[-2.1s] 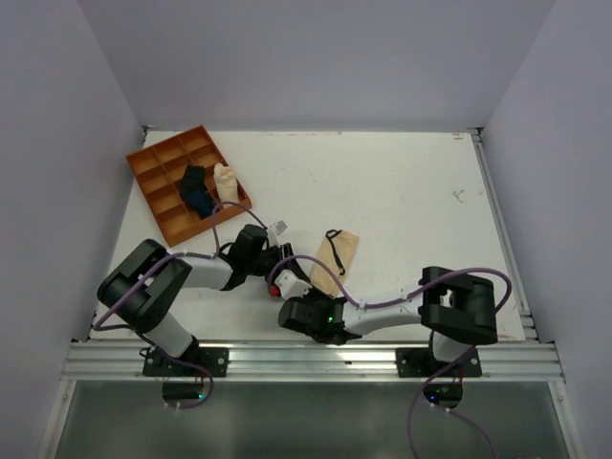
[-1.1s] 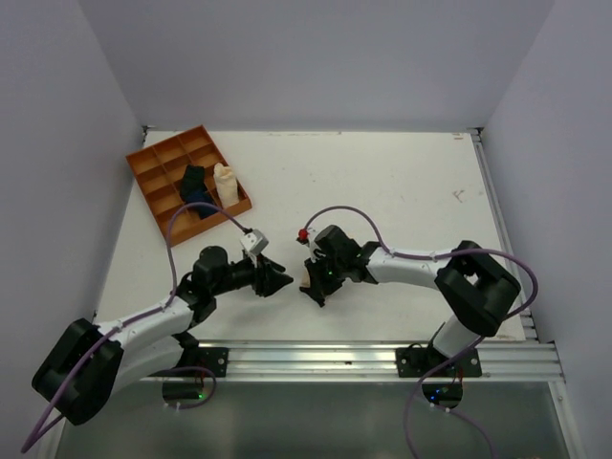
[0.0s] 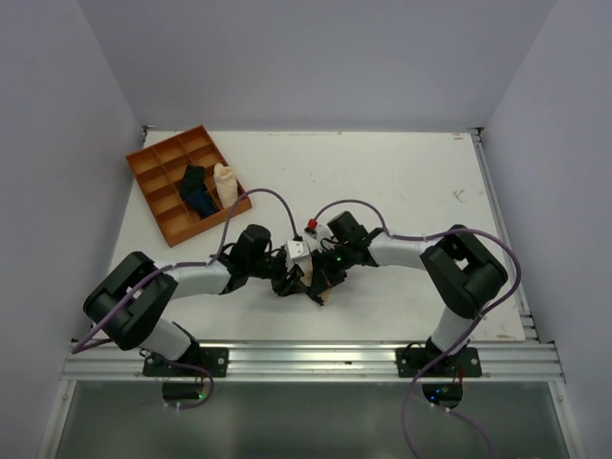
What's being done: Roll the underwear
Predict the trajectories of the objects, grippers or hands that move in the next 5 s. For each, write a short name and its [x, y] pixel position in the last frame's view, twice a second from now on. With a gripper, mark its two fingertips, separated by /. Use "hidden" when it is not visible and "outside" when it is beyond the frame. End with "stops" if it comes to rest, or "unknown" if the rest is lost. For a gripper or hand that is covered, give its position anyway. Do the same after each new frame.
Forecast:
beige underwear with black trim: [327, 268] [327, 268] [328, 265] [329, 264] [329, 264] [329, 264] [330, 263] [331, 262] [332, 261] [335, 258] [337, 256]
robot's left gripper: [304, 276]/[307, 289] [309, 282]/[309, 283] [309, 279]/[309, 280] [311, 278]/[311, 279] [311, 278]/[311, 279] [312, 277]/[312, 278] [314, 277]/[315, 278] [315, 277]/[315, 278] [316, 276]/[317, 277] stops
robot's right gripper: [311, 294]/[311, 294] [311, 291]/[312, 291] [321, 283]/[323, 283] [317, 285]/[317, 285] [322, 285]/[323, 285] [326, 283]/[330, 280] [316, 294]/[320, 288] [310, 295]/[312, 288] [314, 291]/[317, 284] [318, 289]/[322, 280] [322, 288]/[325, 281]

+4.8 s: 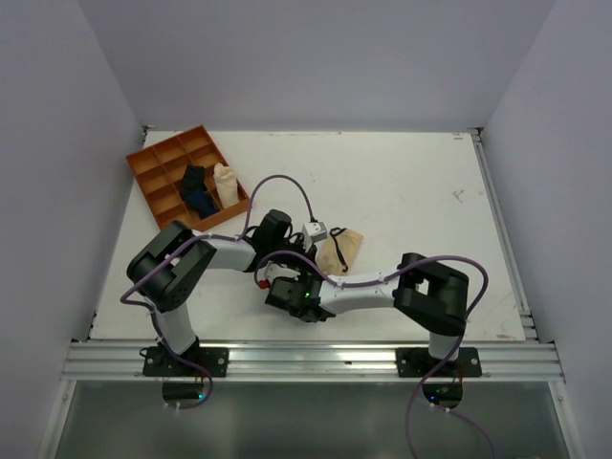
beige underwear with black trim: [337, 256] [334, 258] [324, 266] [323, 268] [323, 271] [324, 277] [326, 281] [328, 280] stops
robot's left gripper: [320, 275]/[320, 276] [317, 274]/[318, 277] [293, 252]/[299, 259] [259, 232]/[277, 239] [269, 260]/[274, 262] [276, 260]/[281, 264] [292, 266]/[295, 274] [307, 266]/[306, 278] [309, 272]/[306, 283] [311, 268]/[306, 278] [310, 284]/[304, 293]
robot's right gripper: [321, 288]/[325, 279] [322, 288]/[322, 288] [305, 300]/[306, 299] [299, 304]/[300, 304] [306, 297]/[307, 297] [311, 294]/[311, 294] [309, 300]/[309, 300] [310, 298]/[310, 298] [308, 294]/[309, 294] stops

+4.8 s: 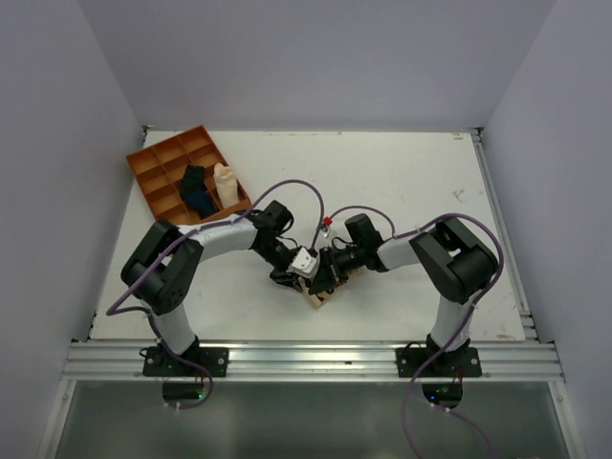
robot's left gripper: [309, 281]/[303, 291] [309, 289]/[308, 290] [311, 289]/[311, 290] [315, 293]/[315, 293] [316, 293]/[316, 293] [316, 294]/[316, 294] [315, 294]/[315, 294] [316, 294]/[315, 295] [310, 288]/[309, 290] [309, 282]/[307, 287] [305, 273]/[304, 279]
robot's right gripper: [309, 292]/[310, 292] [311, 292]/[311, 292] [324, 282]/[330, 281] [347, 282]/[357, 280] [316, 306]/[329, 295] [312, 307]/[320, 293] [316, 303]/[323, 290] [319, 300]/[322, 296] [313, 297]/[315, 294] [309, 297]/[312, 294] [306, 300]/[308, 297]

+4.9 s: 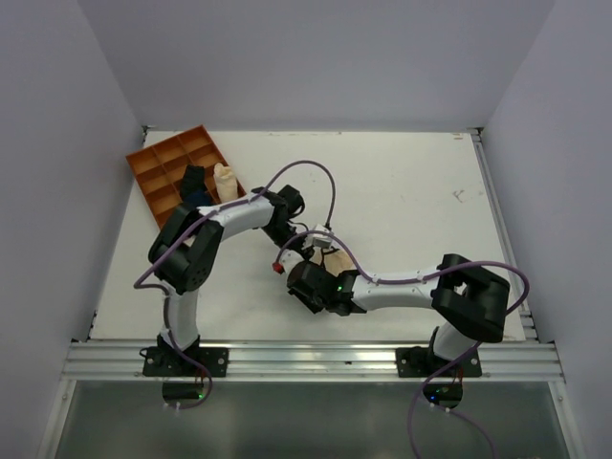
robot's left gripper: [307, 276]/[305, 281] [282, 228]/[284, 234] [285, 198]/[288, 204] [301, 261]/[298, 273] [302, 282]/[297, 294] [303, 287]/[302, 289] [308, 287]/[307, 289] stops
robot's right gripper: [307, 299]/[309, 296] [303, 301]/[305, 299] [306, 298]/[308, 297] [305, 297]/[306, 296] [305, 297]/[306, 297] [306, 297]/[309, 296] [334, 294]/[344, 291] [337, 291]/[351, 284] [307, 301]/[317, 287] [315, 299]/[321, 285] [314, 296]/[317, 289]

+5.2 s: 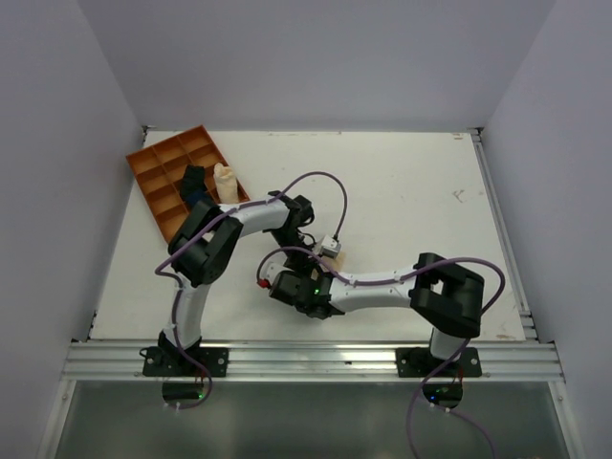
beige underwear with black trim: [325, 271] [321, 269] [317, 269] [314, 272] [308, 276] [305, 278] stops
robot's left gripper: [308, 289]/[307, 292] [302, 280]/[300, 286] [298, 267]/[298, 274] [269, 205]/[274, 213] [273, 167]/[280, 176] [279, 210]/[282, 213] [272, 271]/[283, 279] [276, 268]/[288, 276] [304, 206]/[304, 206] [293, 235]/[296, 241] [294, 280]/[293, 291]
robot's right gripper: [314, 295]/[316, 290] [308, 294]/[311, 291] [303, 294]/[306, 291] [299, 297]/[301, 294] stops

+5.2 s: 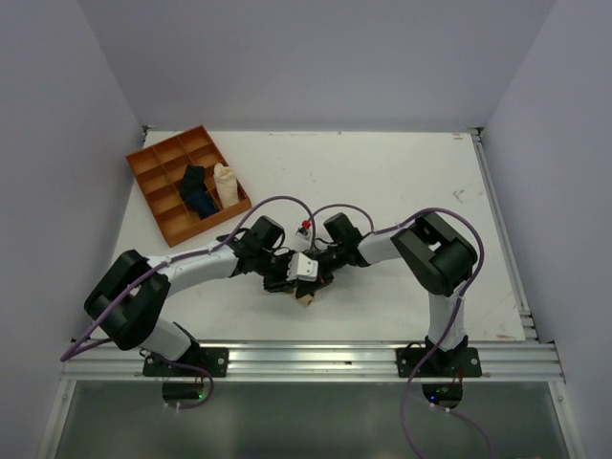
beige underwear with black trim: [307, 281] [314, 281] [322, 278] [323, 277] [325, 275] [323, 273] [320, 271] [314, 273] [309, 277] stops
robot's left gripper: [294, 280]/[293, 291] [300, 286]/[299, 288] [306, 284]/[306, 286] [309, 285]/[309, 286] [309, 285]/[309, 286] [309, 285]/[309, 287] [303, 279]/[303, 284] [290, 262]/[291, 270] [262, 230]/[267, 238] [281, 250]/[282, 261] [293, 268]/[291, 279]
robot's right gripper: [298, 296]/[299, 296] [302, 296]/[307, 294] [332, 290]/[343, 288] [321, 296]/[334, 286] [310, 302]/[318, 287] [314, 296]/[321, 283] [311, 293]/[314, 289] [302, 298]/[304, 293] stops

